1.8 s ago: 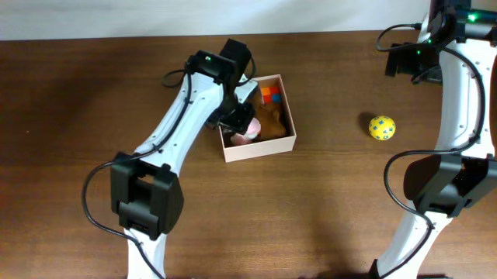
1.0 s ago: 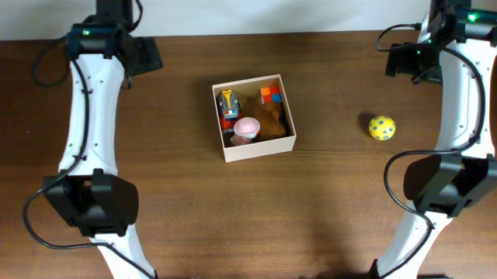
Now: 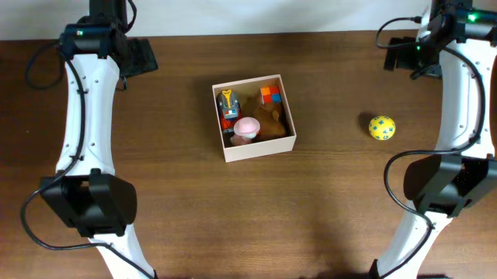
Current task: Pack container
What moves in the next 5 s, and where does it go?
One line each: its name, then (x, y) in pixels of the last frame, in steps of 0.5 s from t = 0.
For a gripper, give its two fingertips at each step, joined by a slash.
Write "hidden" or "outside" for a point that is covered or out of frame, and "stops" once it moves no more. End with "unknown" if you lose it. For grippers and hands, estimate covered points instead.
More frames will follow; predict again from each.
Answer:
yellow ball with blue marks: (382, 128) (382, 128) (382, 128) (382, 128) (380, 128) (371, 119) (334, 82) (295, 65) (267, 77) (259, 92) (252, 100)
robot's right gripper: (388, 65)/(428, 72) (375, 92)/(412, 99) (365, 113)/(399, 120) (362, 119)/(396, 125) (362, 125)/(390, 130) (370, 120)/(385, 123) (345, 59)/(360, 60) (272, 62)/(286, 59) (251, 74)/(265, 70) (242, 86)/(254, 82) (233, 89)/(262, 80)

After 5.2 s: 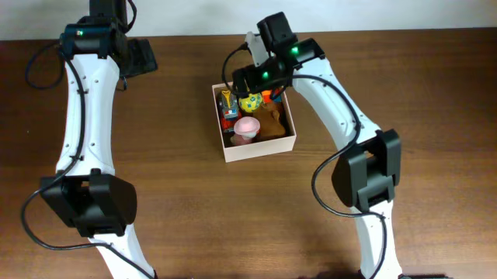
robot's right gripper: (237, 88)/(266, 78) (291, 66)/(322, 65) (330, 58)/(362, 61) (333, 58)/(365, 61) (336, 58)/(369, 61) (334, 23)/(367, 18) outside (422, 58)/outside (382, 144)/(441, 127) (362, 161)/(411, 153) (358, 166)/(405, 160)

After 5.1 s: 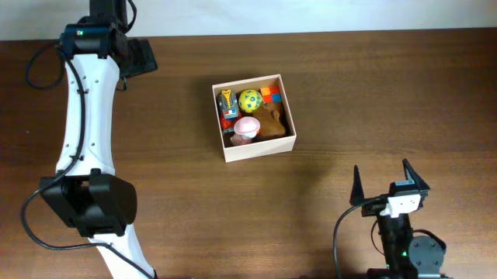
robot's left gripper: (107, 73)/(146, 60) (107, 73)/(146, 60) (107, 73)/(146, 60) (107, 73)/(146, 60) (107, 73)/(146, 60) (107, 73)/(146, 60) (107, 73)/(146, 60) (107, 73)/(146, 60) (107, 75)/(146, 62) (102, 74)/(141, 61) (19, 67)/(78, 41)
robot's right gripper: (357, 166)/(403, 160) (352, 169)/(395, 163) stops

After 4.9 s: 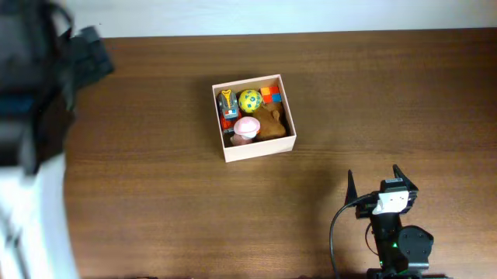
robot's left gripper: (36, 59)/(91, 36) (27, 114)/(81, 86) (72, 149)/(116, 129) (84, 168)/(125, 152) (95, 177)/(134, 163) (98, 178)/(136, 165) (103, 179)/(141, 166) (114, 176)/(155, 169) (120, 180)/(160, 173) stops

